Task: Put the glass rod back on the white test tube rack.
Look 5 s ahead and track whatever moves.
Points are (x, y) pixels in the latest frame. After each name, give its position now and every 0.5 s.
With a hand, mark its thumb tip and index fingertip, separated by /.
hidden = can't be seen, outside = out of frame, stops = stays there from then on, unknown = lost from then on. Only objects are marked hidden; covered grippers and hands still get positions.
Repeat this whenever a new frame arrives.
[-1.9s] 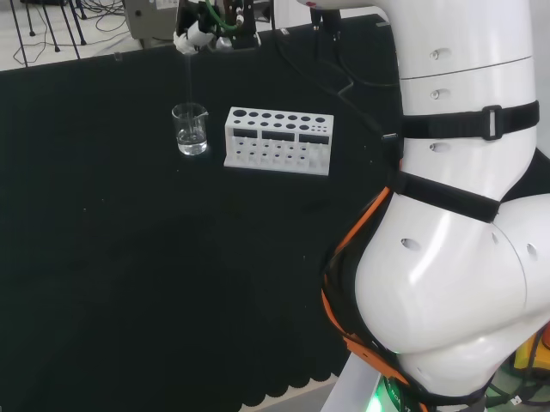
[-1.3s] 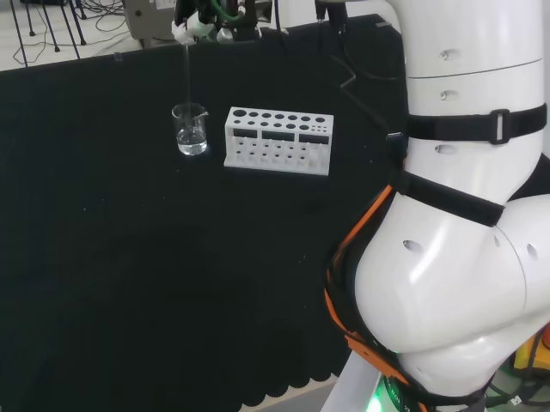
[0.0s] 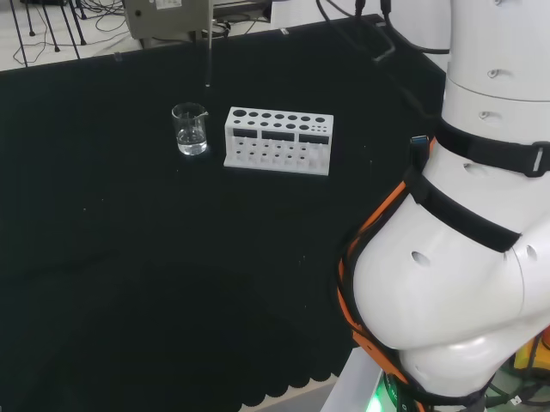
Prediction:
clear glass rod: (210, 36) (238, 36) (257, 37) (263, 42) (267, 51) (270, 58) (267, 58) (269, 59) (271, 64) (271, 67) (271, 68)
five-fingered robot hand: outside outside outside outside (272, 9)/(265, 3) (274, 16)/(267, 8) (271, 15)/(264, 7) (272, 17)/(265, 9) (273, 23)/(266, 15) (274, 25)/(266, 18) (274, 27)/(266, 20)

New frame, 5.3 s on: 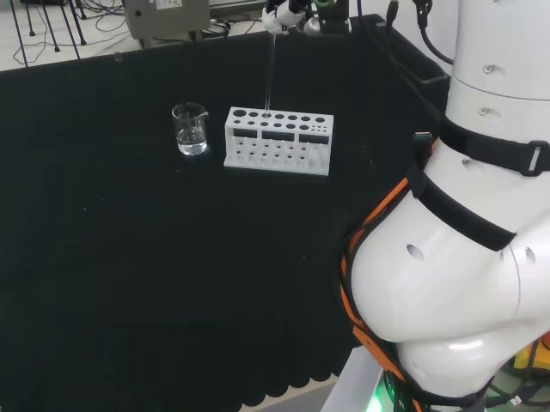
clear glass rod: (271, 70) (270, 78) (270, 87) (270, 96) (269, 98) (269, 100) (268, 102) (267, 100) (265, 100) stops
five-fingered robot hand: (274, 28)/(266, 21) (274, 38)/(266, 30) (273, 48)/(266, 40) (272, 58)/(266, 50) (272, 61)/(265, 52) (271, 64)/(264, 55) (271, 66)/(264, 58) (270, 64)/(263, 51) (270, 68)/(261, 51) (272, 70)/(259, 49) (274, 68)/(258, 46)

